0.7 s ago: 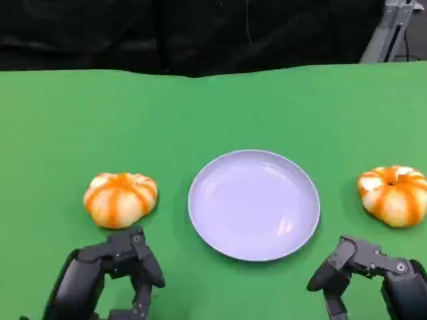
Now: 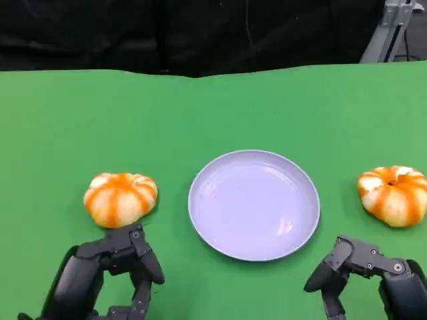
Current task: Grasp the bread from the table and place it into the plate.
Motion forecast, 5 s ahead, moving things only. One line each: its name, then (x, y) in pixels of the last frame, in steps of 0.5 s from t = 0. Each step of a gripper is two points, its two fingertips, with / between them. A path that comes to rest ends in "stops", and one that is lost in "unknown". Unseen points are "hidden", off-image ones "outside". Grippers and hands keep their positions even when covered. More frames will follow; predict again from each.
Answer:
orange-striped bread roll: (121, 199) (121, 199) (121, 199) (121, 199) (121, 199) (125, 194) (146, 165) (177, 154) (221, 170) (254, 187) (246, 203)
left gripper: (143, 271)/(161, 282) (139, 251)/(154, 229) (136, 230)/(147, 177) (131, 213)/(140, 138) (122, 213)/(137, 158) (125, 209)/(141, 176) (150, 187)/(160, 155) (180, 179)/(190, 147) (216, 194)/(235, 161) (245, 207)/(269, 167) (240, 209)/(257, 142)
right gripper: (327, 284)/(306, 290) (324, 285)/(302, 291) (322, 286)/(299, 291) (319, 287)/(297, 292) stops

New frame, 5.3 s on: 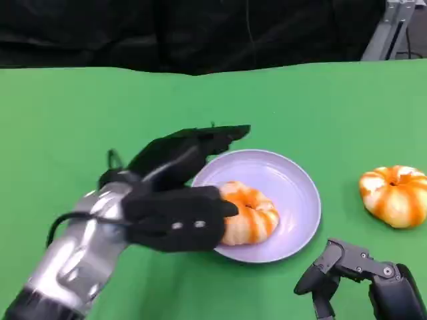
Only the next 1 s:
left gripper: (237, 211)/(250, 128) (196, 227)/(206, 167) (135, 265)/(158, 261)

